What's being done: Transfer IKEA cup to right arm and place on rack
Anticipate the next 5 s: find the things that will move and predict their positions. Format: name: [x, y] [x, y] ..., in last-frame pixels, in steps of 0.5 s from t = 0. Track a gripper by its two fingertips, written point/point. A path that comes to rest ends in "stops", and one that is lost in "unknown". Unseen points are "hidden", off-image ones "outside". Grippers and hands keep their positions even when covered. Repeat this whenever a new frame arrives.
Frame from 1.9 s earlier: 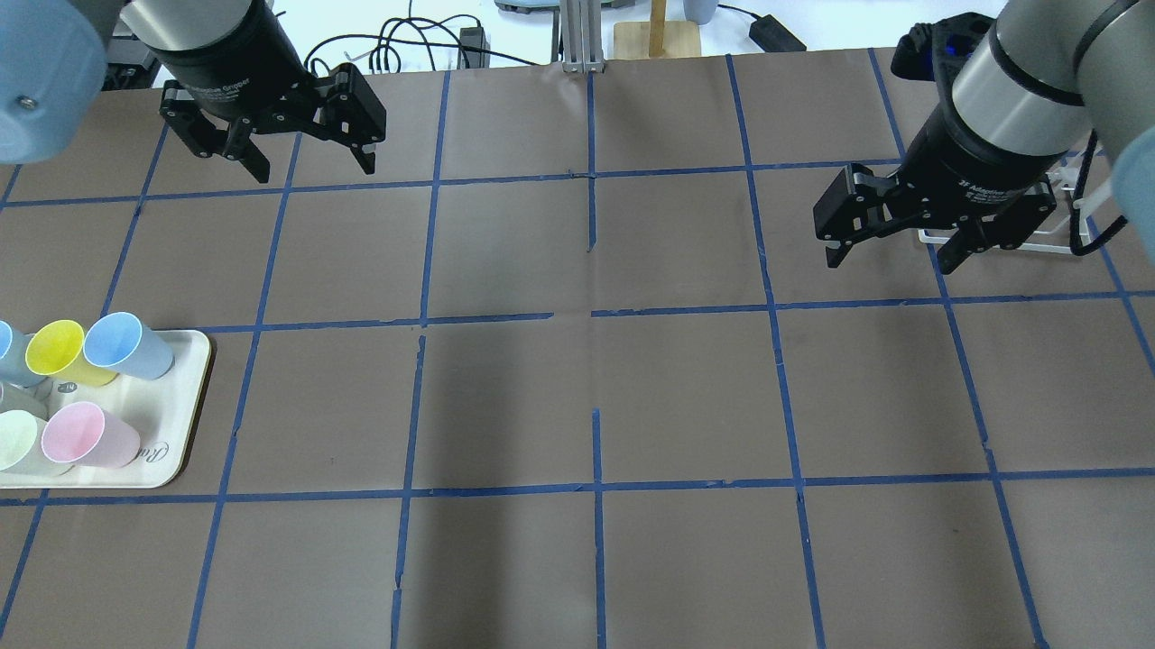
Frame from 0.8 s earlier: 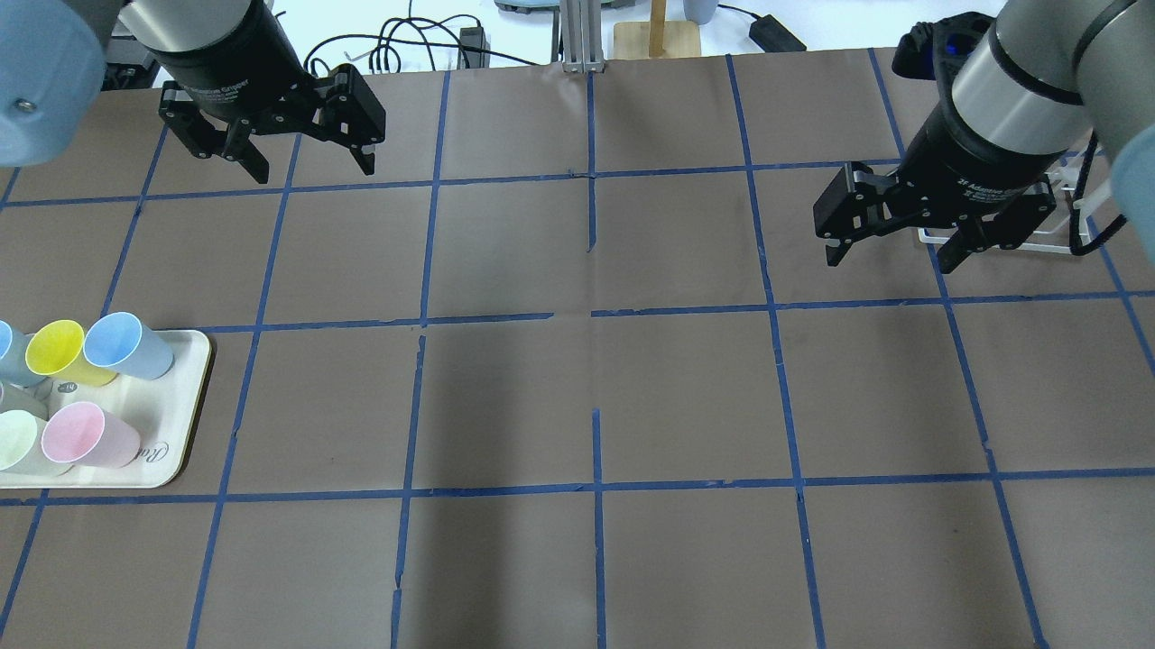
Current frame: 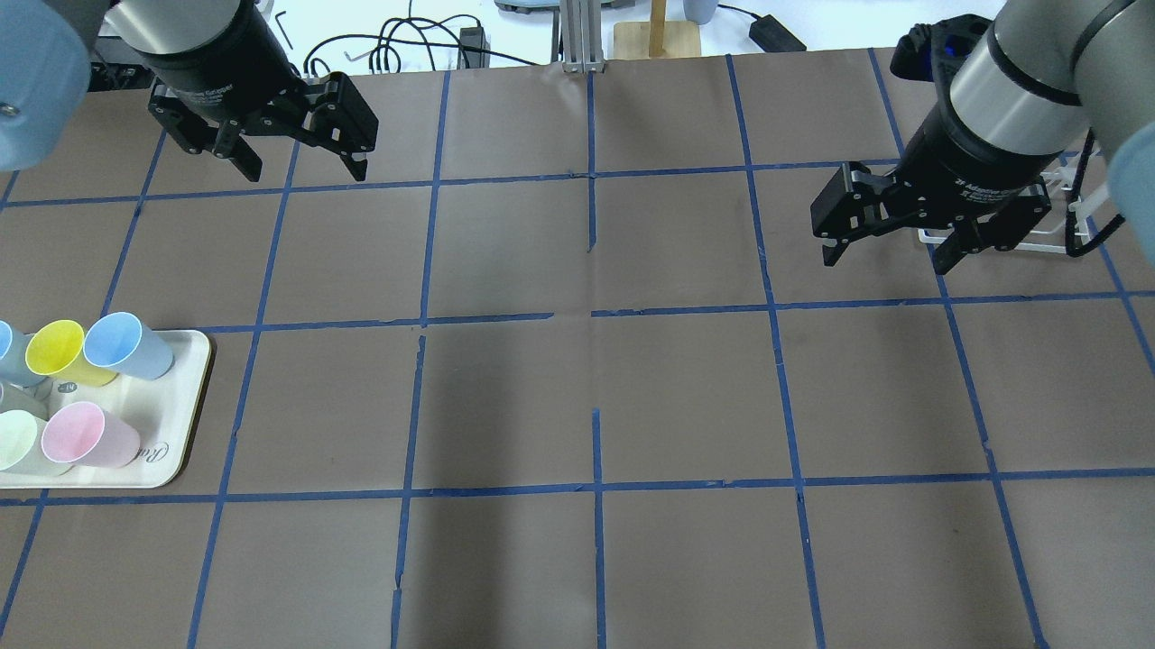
robot's left gripper: [261, 174]/[354, 172] [259, 174]/[352, 173] [193, 172]/[286, 168] [2, 199]/[90, 192] outside outside outside outside outside outside outside
robot's right gripper: [832, 257]/[931, 266] [829, 262]/[927, 271] [828, 262]/[926, 271] [796, 245]/[885, 265] [752, 129]/[809, 193] [723, 58]/[739, 149] [714, 72]/[709, 158] [688, 92]/[694, 164] [640, 112]/[652, 179] [570, 115]/[594, 178] [557, 114]/[582, 176]

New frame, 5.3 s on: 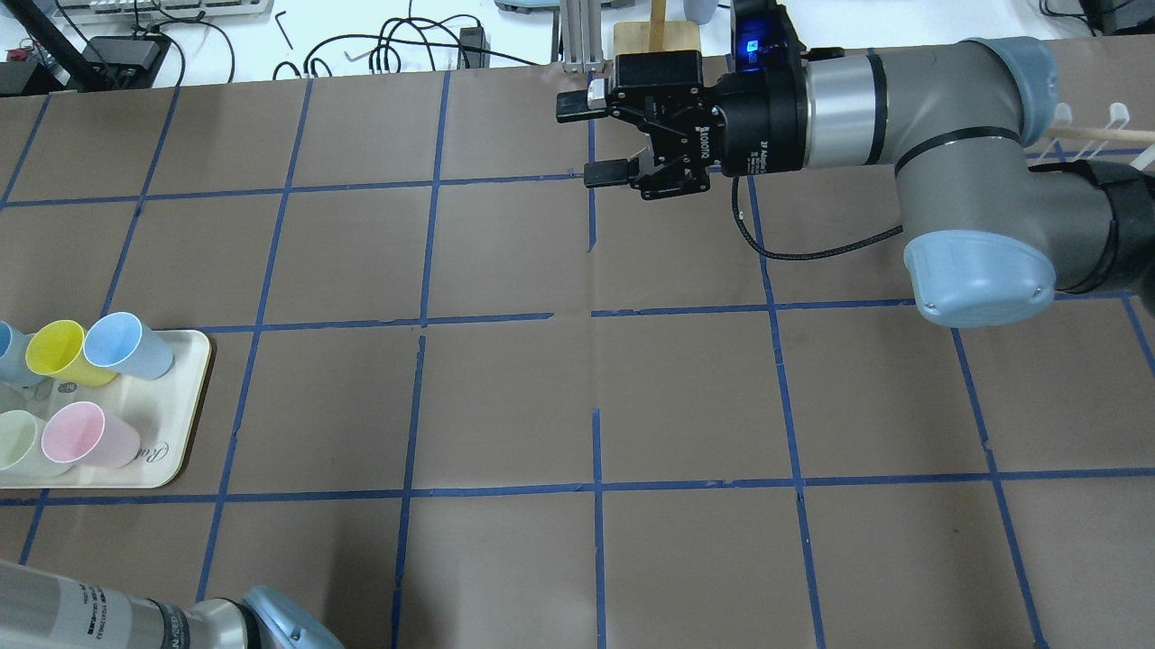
pale grey plastic cup: [4, 397] hidden [96, 269] [162, 240] [283, 188] [386, 140] [479, 95] [497, 86] [507, 81] [507, 75] [507, 66]
robot's left gripper: outside outside [15, 309]/[15, 309] [180, 227]/[179, 226] [322, 188]/[321, 187] [423, 139]/[423, 138] [465, 120]/[465, 119] [478, 112]/[477, 110] [486, 108]/[486, 106] [485, 104]/[484, 100] [476, 113]/[466, 72]
robot's right gripper: [573, 88]/[596, 154] [582, 45]/[598, 131] [576, 36]/[588, 133] [575, 44]/[586, 144] [573, 51]/[584, 154] [569, 61]/[581, 164] [557, 65]/[571, 168] [546, 34]/[560, 146] [531, 24]/[546, 133] [524, 31]/[537, 117] [522, 22]/[534, 105]

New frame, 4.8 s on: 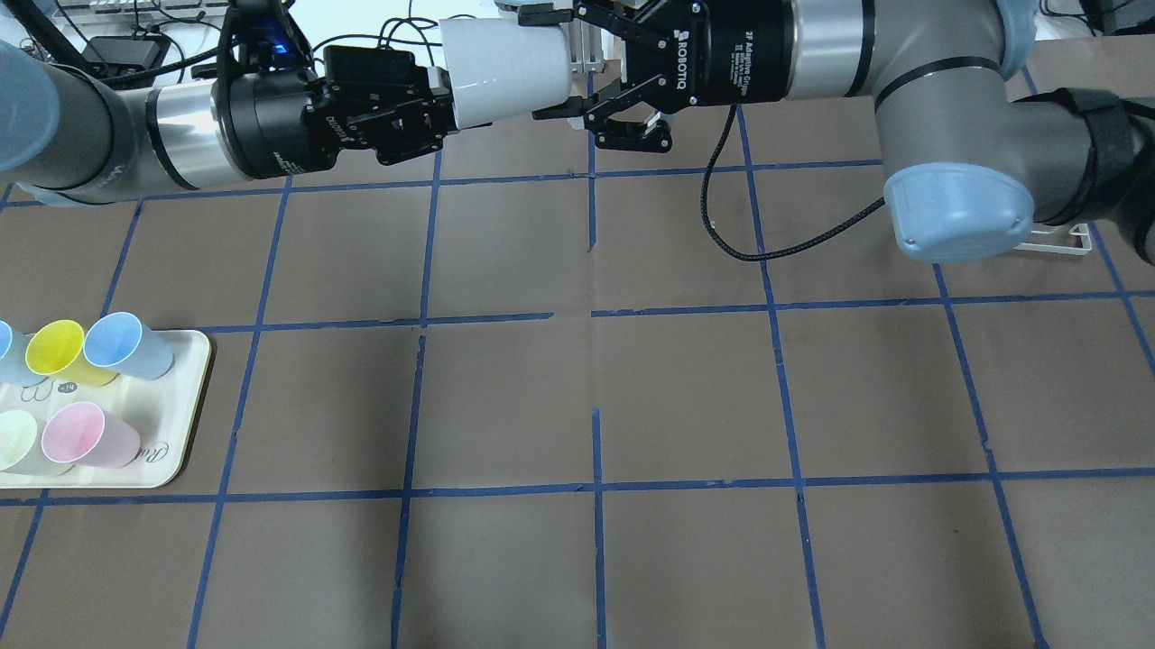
pale grey plastic cup: [505, 69] [508, 63] [519, 49] [537, 52] [582, 100] [631, 137] [720, 186] [875, 204] [994, 197] [1023, 183] [1022, 180]
robot's left gripper: [484, 107]/[479, 86] [460, 100]/[448, 55] [359, 125]/[340, 72] [327, 165]/[316, 111] [329, 212]/[349, 170] [327, 245]/[383, 224] [294, 220]/[376, 215] [285, 189]/[372, 183] [281, 178]/[368, 169] stops
robot's right gripper: [522, 25]/[534, 107] [524, 19]/[536, 102] [534, 0]/[543, 87] [553, 5]/[567, 85] [581, 54]/[607, 116] [652, 116]/[688, 160] [752, 181]/[803, 203] [868, 200]/[930, 202] [980, 180]/[1044, 174] [1005, 162]/[1066, 152] [1008, 161]/[1067, 151]

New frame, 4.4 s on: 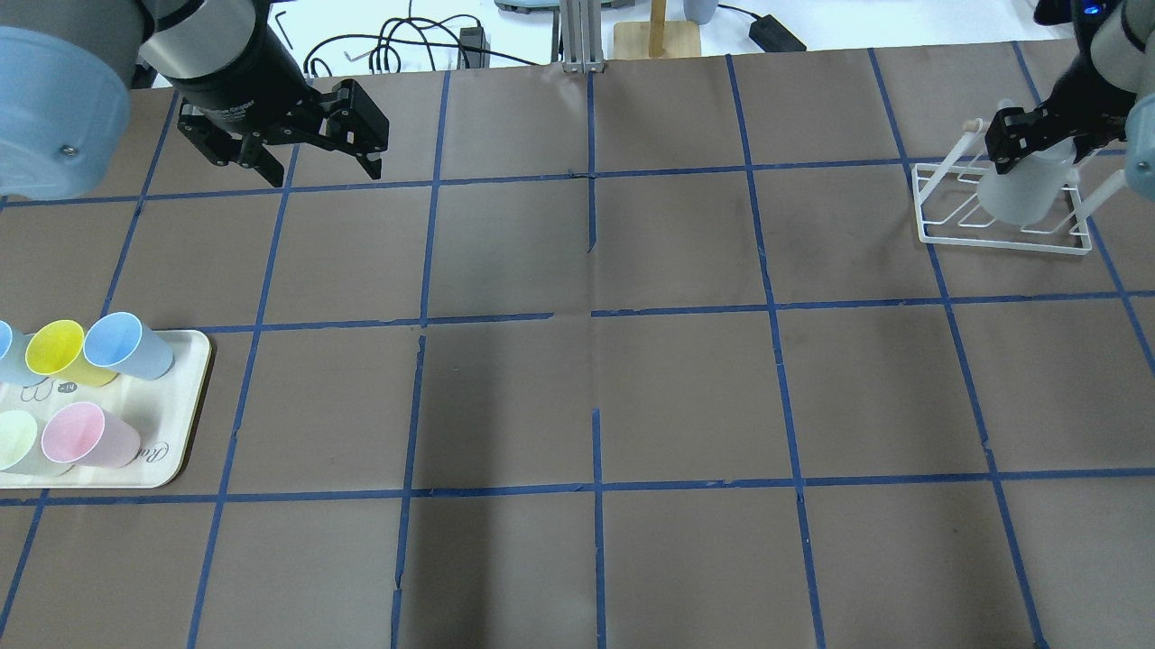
pale grey plastic cup: [1023, 184] [1023, 181] [1022, 177] [1020, 176] [1015, 182] [1008, 187] [1002, 192] [996, 197] stops
robot's right gripper: [1002, 166]/[1064, 157] [1004, 162]/[1064, 152] [1011, 160]/[1069, 150] [1003, 157]/[1059, 148] [997, 162]/[1052, 153] [992, 171]/[1045, 163] [984, 178]/[1035, 171] [980, 180]/[1033, 173] [978, 175]/[1052, 167] [998, 165]/[1080, 157] [977, 178]/[1065, 181]

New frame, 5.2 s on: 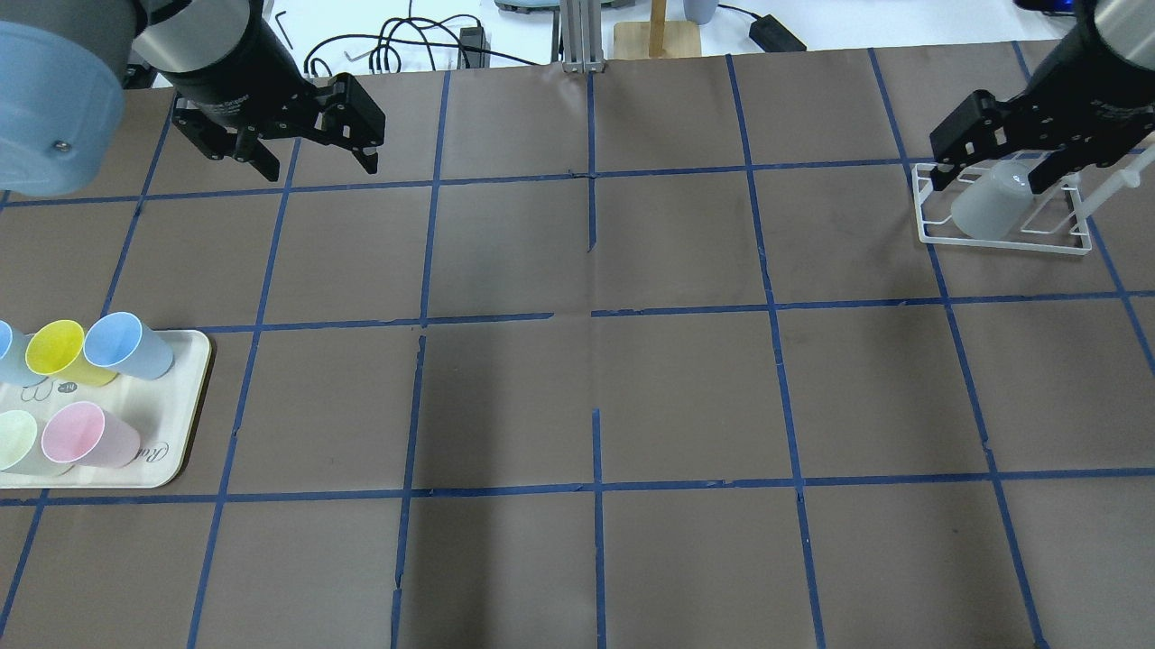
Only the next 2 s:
robot's right gripper: [943, 182]/[1033, 185] [863, 226]/[959, 225] [823, 276]/[920, 278] [839, 303]/[938, 304] [840, 296]/[942, 299]

